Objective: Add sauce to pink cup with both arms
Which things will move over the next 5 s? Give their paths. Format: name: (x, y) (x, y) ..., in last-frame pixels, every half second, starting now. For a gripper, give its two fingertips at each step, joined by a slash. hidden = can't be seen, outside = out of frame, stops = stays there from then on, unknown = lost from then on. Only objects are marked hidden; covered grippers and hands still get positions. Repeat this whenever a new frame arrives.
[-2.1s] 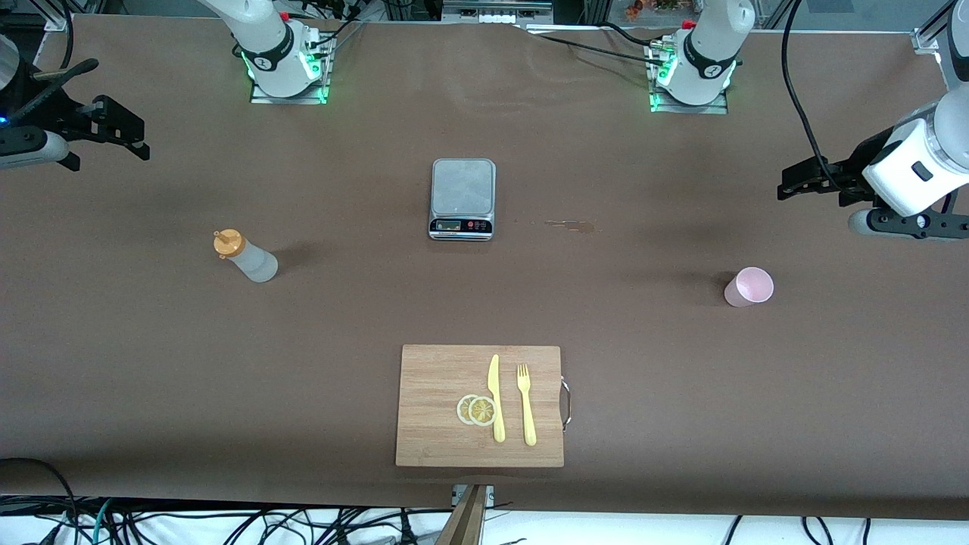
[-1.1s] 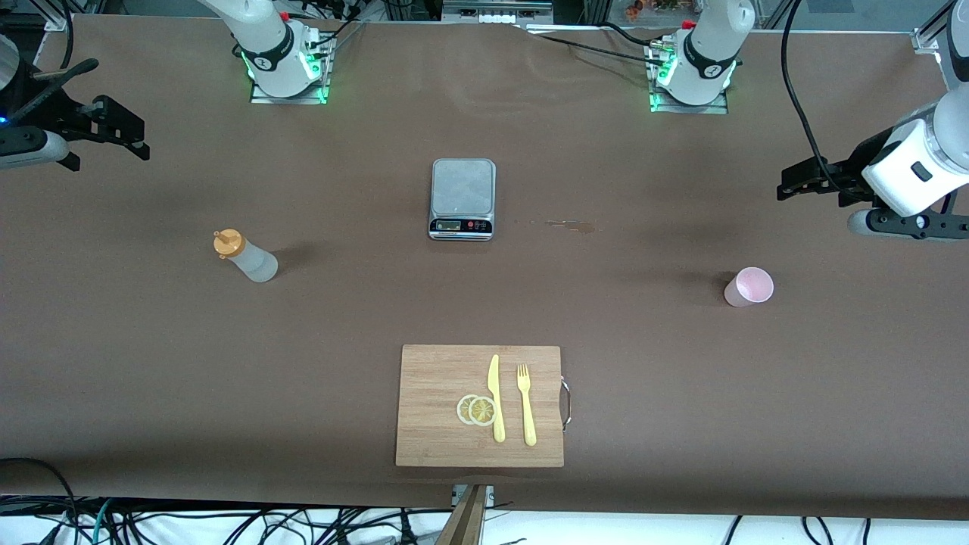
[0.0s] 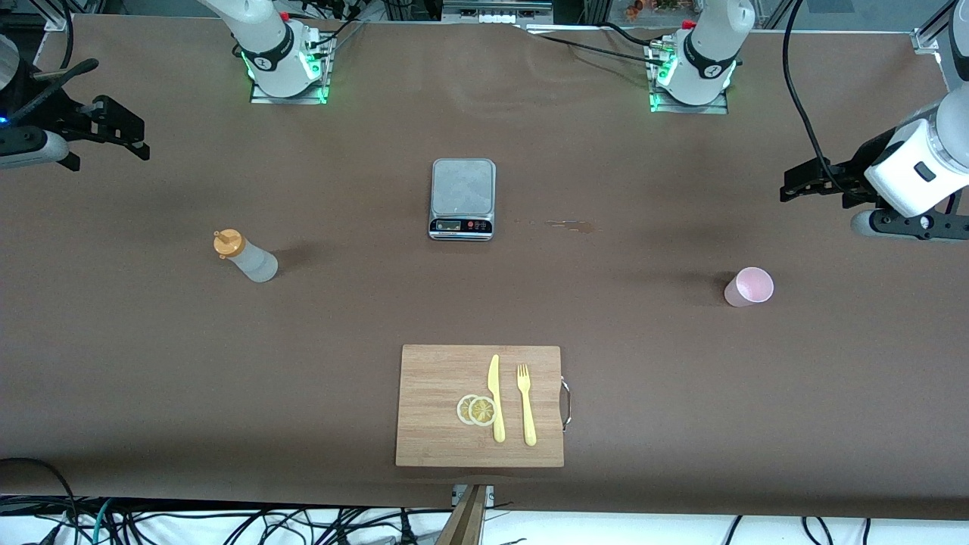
pink cup: (748, 286) (748, 286) (748, 286) (748, 286) (748, 286) (748, 286) (748, 286) (744, 288) (714, 291) (589, 254) (509, 203)
robot's left gripper: (784, 195)/(841, 200) (789, 196)/(846, 201) (779, 228)/(832, 230) (768, 276)/(817, 282) (756, 280)/(800, 285) (757, 280)/(799, 285) (750, 285)/(788, 289) (759, 288)/(769, 289) (737, 296)/(738, 296) (598, 255)/(599, 256) (504, 195)/(505, 195)
robot's right gripper: (79, 164)/(144, 155) (79, 164)/(144, 155) (79, 164)/(144, 155) (79, 164)/(144, 155) (79, 164)/(144, 155) (79, 164)/(144, 155) (79, 165)/(143, 156) (83, 170)/(147, 160) (86, 130)/(147, 116) (88, 120)/(148, 105) (128, 166)/(176, 133)

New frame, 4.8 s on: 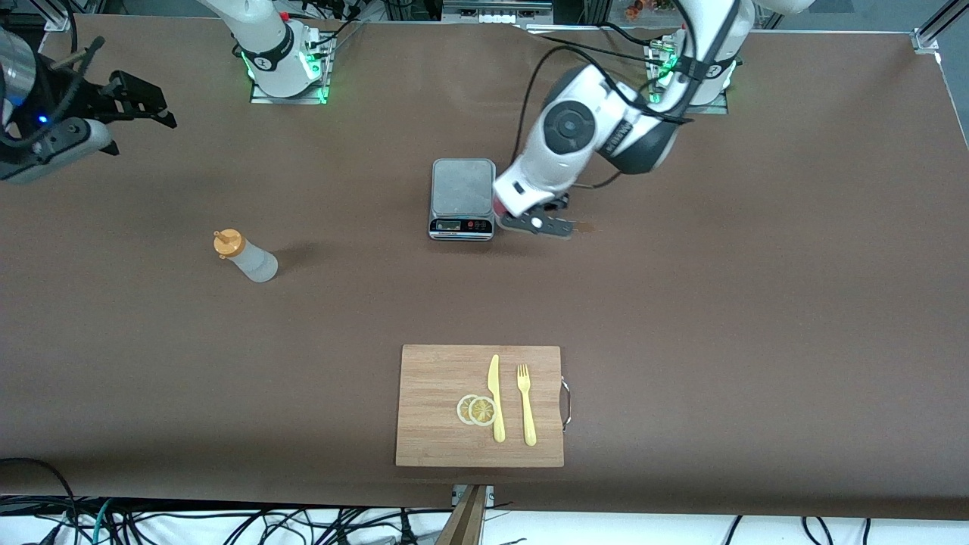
pink cup: (509, 203) hidden hidden hidden hidden (460, 186) stops
sauce bottle with orange cap: (247, 256) (247, 256) (247, 256) (247, 256) (247, 256) (249, 254) (257, 245) (268, 251) (285, 235) (332, 206) (365, 182)
robot's left gripper: (526, 208)/(527, 208) (483, 188)/(484, 188) (473, 186)/(474, 186) (460, 185)/(485, 190) (480, 186)/(527, 191) (624, 225)/(674, 219) (755, 227)/(808, 228) (803, 203)/(860, 207) (795, 193)/(853, 199) stops
robot's right gripper: (118, 148)/(171, 123) (124, 202)/(162, 161) (143, 240)/(158, 194) (181, 264)/(181, 221) (229, 267)/(226, 228) (264, 263)/(260, 225) (278, 254)/(274, 225) (293, 256)/(292, 247) (313, 242)/(312, 233) (346, 213)/(347, 204) (378, 191)/(380, 182)

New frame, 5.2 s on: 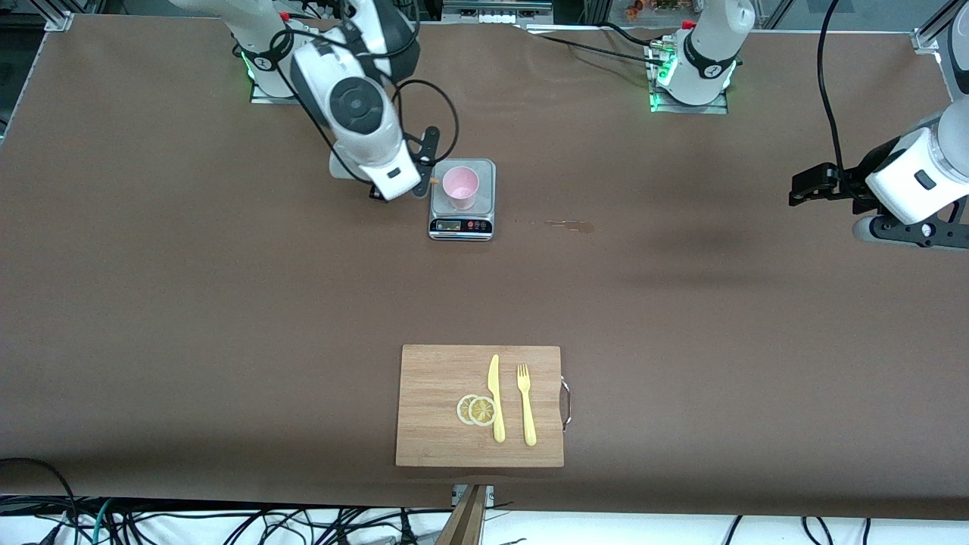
sauce bottle with orange cap: (377, 173) (396, 153) (402, 148) (402, 145) (396, 149) (381, 161) (333, 183) (281, 206) (240, 220) (224, 224) (228, 218)
robot's right gripper: (388, 183)/(390, 174) (401, 170)/(403, 163) (403, 168)/(405, 160) (400, 163)/(402, 156) (400, 164)/(402, 156) (386, 179)/(388, 171) (348, 196)/(350, 187) (301, 219)/(300, 210) (264, 230)/(262, 221) (249, 225)/(246, 218) (245, 209)/(243, 202)

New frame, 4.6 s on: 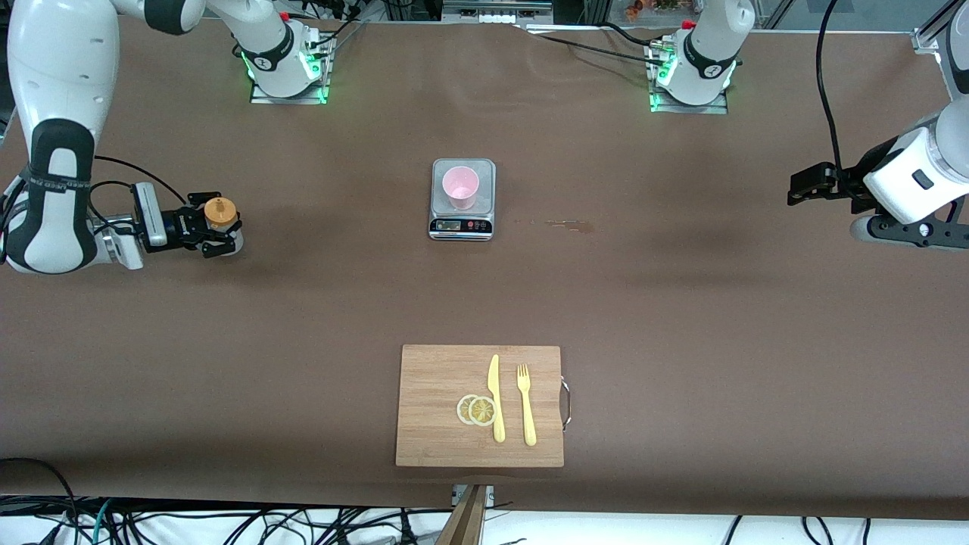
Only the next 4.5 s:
sauce bottle with orange cap: (223, 224) (229, 216) (234, 212) stops
robot's right gripper: (248, 222)/(246, 214) (247, 208)/(245, 200) (254, 215)/(247, 192) (227, 222)/(217, 185) (175, 235)/(164, 196) (129, 230)/(118, 185) (118, 231)/(129, 180) (119, 214)/(156, 172) (127, 192)/(179, 165) (94, 178)/(153, 153)

